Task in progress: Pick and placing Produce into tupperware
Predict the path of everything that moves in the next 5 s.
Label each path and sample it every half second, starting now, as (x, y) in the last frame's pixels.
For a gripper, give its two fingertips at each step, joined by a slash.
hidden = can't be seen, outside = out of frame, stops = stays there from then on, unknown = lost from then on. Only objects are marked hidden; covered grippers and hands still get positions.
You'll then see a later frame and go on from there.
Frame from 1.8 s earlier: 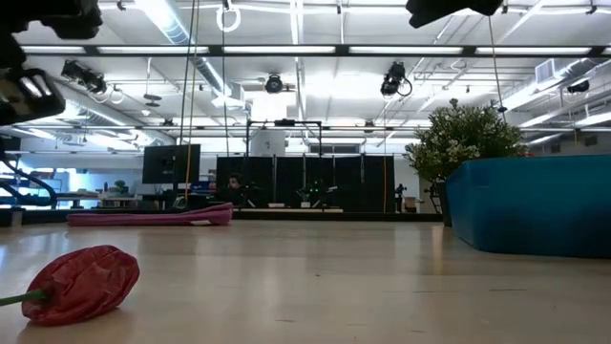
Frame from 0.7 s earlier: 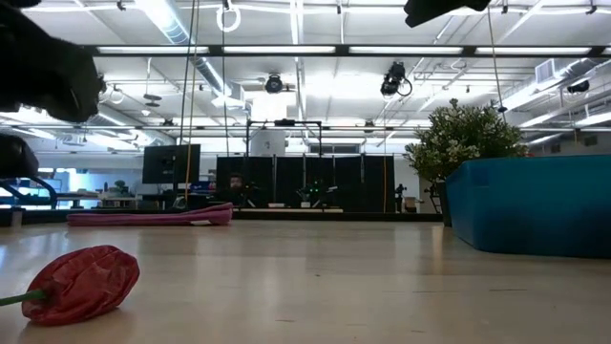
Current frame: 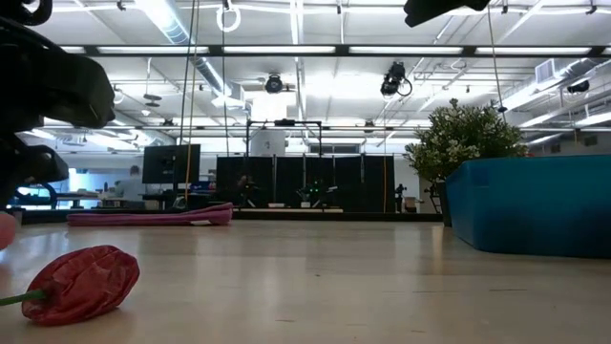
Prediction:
pink rounded produce: (1, 230) (10, 233) (108, 193) (373, 55) (504, 129) hidden hidden hidden hidden hidden hidden
robot's left gripper: outside outside (96, 216)/(95, 216) (377, 44)/(377, 44) (511, 152)/(512, 152) (502, 185)/(519, 183) (434, 115)/(450, 105) (194, 86)/(189, 80) (126, 85)/(94, 61) (161, 114)/(154, 84) (122, 204)/(90, 227)
robot's right gripper: (408, 12)/(409, 23) (407, 11)/(408, 23) (397, 6)/(402, 13) outside/(406, 2) (425, 9)/(430, 9) (435, 12)/(439, 11) (434, 9)/(438, 9) (434, 9)/(438, 9) (433, 10)/(437, 10) (434, 14)/(438, 16) (441, 21)/(444, 24)

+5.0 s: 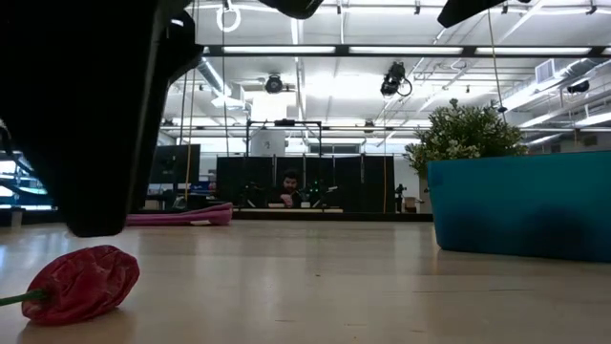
wrinkled red pepper with green stem: (81, 285) (81, 285) (78, 271) (80, 270) stops
robot's left gripper: (122, 204)/(90, 227) (113, 244)/(86, 291) (96, 236)/(64, 287) (107, 245)/(81, 294) (108, 232)/(87, 275) (108, 213)/(78, 258) (106, 249)/(73, 312) (107, 259)/(78, 320) (79, 118)/(44, 99) outside (34, 227)/outside

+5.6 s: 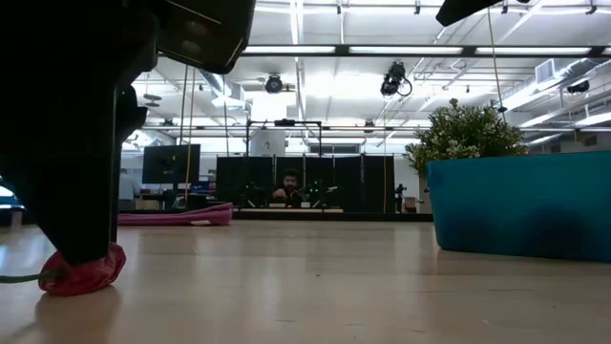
wrinkled red pepper with green stem: (81, 268) (80, 268) (82, 268) (169, 222) (378, 111) (472, 109) hidden hidden hidden hidden hidden
robot's left gripper: (102, 250)/(90, 259) (98, 252)/(87, 260) (94, 255)/(91, 258) (159, 240)/(159, 240) (419, 71)/(419, 71) (468, 84)/(468, 84) (471, 145)/(482, 143) (413, 73)/(432, 61) outside outside outside
robot's right gripper: (439, 19)/(443, 23) (439, 19)/(443, 23) (439, 19)/(443, 23) (439, 19)/(443, 23) (437, 18)/(441, 21) (437, 17)/(441, 21) (436, 16)/(440, 20) (436, 16)/(440, 20) (444, 19)/(447, 21) outside (492, 18)/(496, 22)

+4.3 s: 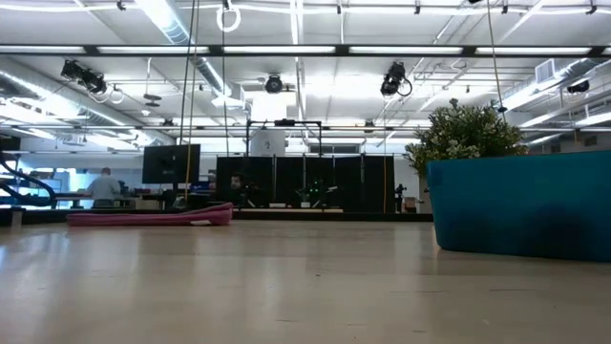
robot's right gripper: outside/(468, 1) (490, 25)/(493, 29) (498, 15)/(501, 20) (501, 13)/(504, 18) (491, 35)/(495, 39) (485, 19)/(489, 24) (484, 15)/(488, 20) outside/(474, 3) outside outside outside

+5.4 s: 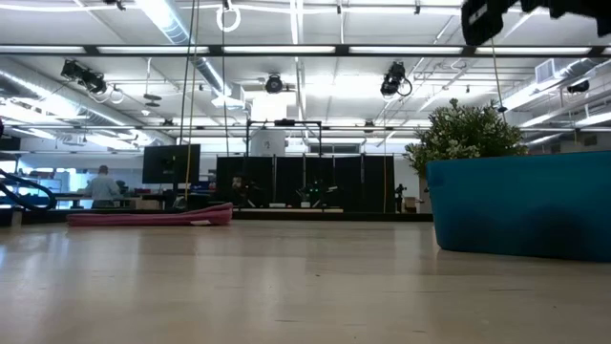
robot's left gripper: outside outside outside (123, 15)/outside stops
robot's right gripper: outside outside (484, 22)/(474, 31) (488, 43)/(478, 50) (490, 81)/(480, 86) stops

